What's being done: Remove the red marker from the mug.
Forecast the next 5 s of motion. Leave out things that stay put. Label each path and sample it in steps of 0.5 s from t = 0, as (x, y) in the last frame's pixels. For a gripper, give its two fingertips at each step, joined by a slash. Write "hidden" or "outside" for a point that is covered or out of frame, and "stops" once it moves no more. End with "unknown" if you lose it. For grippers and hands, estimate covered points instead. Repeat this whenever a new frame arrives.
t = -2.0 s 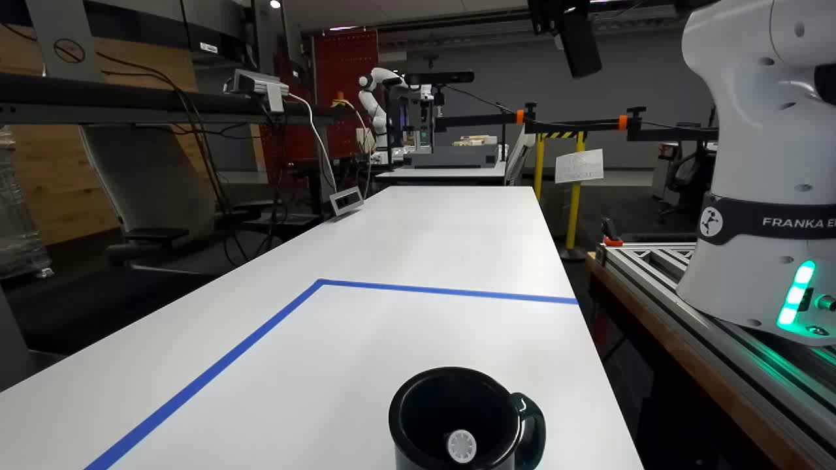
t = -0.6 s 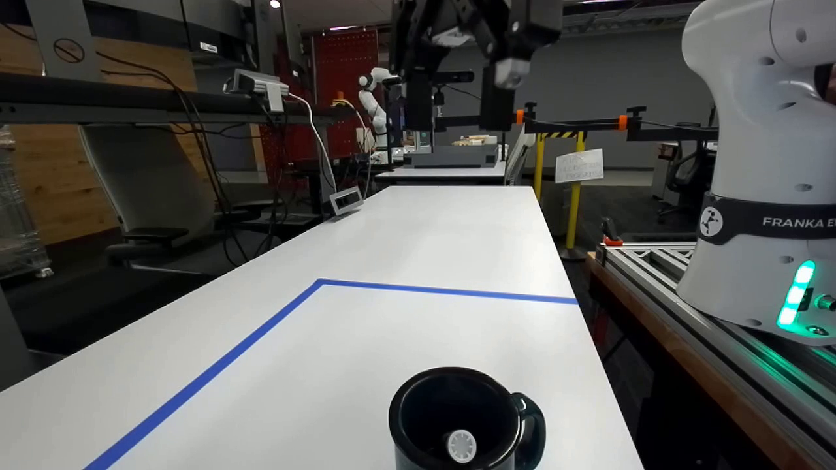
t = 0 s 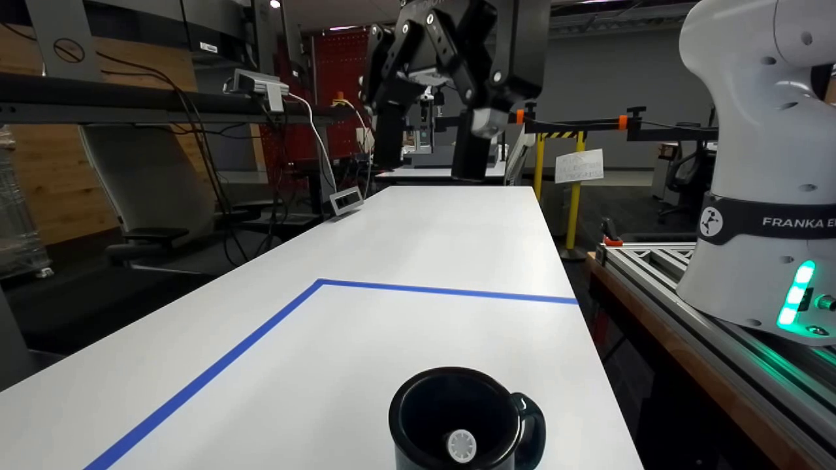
gripper: (384, 166)/(461, 180) (410, 181)/(502, 206) (496, 260)/(660, 330) (490, 279)/(655, 360) (468, 270)/(623, 343) (382, 296)/(544, 369) (367, 440)/outside (369, 413)/(494, 461) (395, 424)/(527, 465) (428, 442)/(513, 467) (440, 432)/(495, 449)

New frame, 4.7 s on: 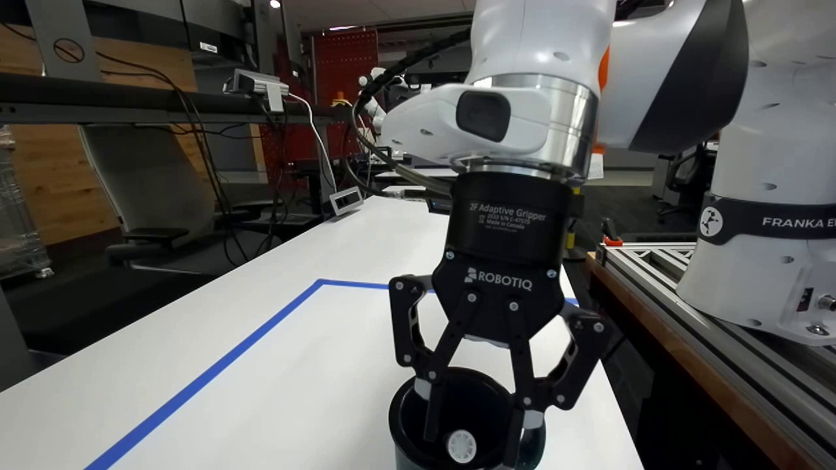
red marker: (456, 444) (456, 444) (456, 444) (456, 444) (456, 444) (456, 444) (456, 444) (456, 444) (457, 441) (460, 419) (435, 378)
gripper: (433, 436)/(504, 458) (446, 431)/(489, 444) (443, 431)/(495, 446) (446, 431)/(489, 443) (443, 432)/(496, 446) (441, 432)/(493, 445) (431, 435)/(486, 448) (438, 457)/(477, 465) (439, 461)/(470, 467) (448, 432)/(478, 441) (405, 371)/(431, 383)

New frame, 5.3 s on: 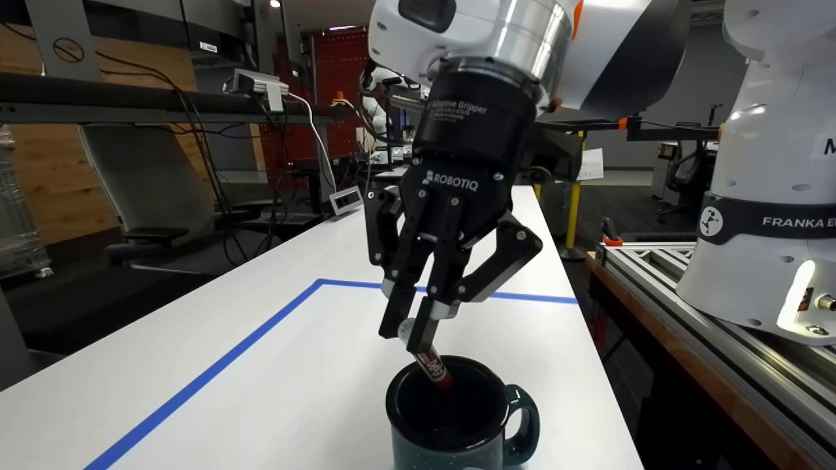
red marker: (427, 356) (412, 322) (432, 278) (469, 256) (476, 255) (476, 259) (475, 262) (415, 253) (396, 256) (429, 296) (418, 335)
gripper: (393, 342)/(416, 354) (376, 297)/(395, 309) (397, 251)/(411, 260) (441, 227)/(453, 233) (480, 253)/(494, 259) (487, 263)/(499, 270) (450, 256)/(461, 264) (383, 242)/(393, 251) (374, 245)/(386, 254) (414, 283)/(427, 290) (400, 349)/(413, 356)

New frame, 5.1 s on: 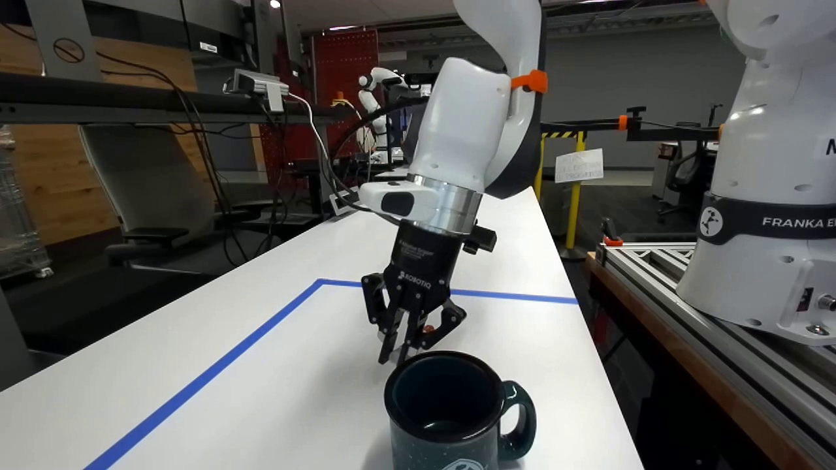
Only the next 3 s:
red marker: (411, 345) (387, 359) (375, 356) (358, 349) (339, 342) (320, 336) (298, 330)
dark teal mug: (455, 423) (456, 424) (462, 433) (466, 439) stops
gripper: (386, 361)/(399, 368) (346, 361)/(385, 381) (356, 348)/(422, 378) (397, 327)/(454, 360) (417, 304)/(458, 342) (420, 273)/(441, 313) (422, 272)/(441, 312)

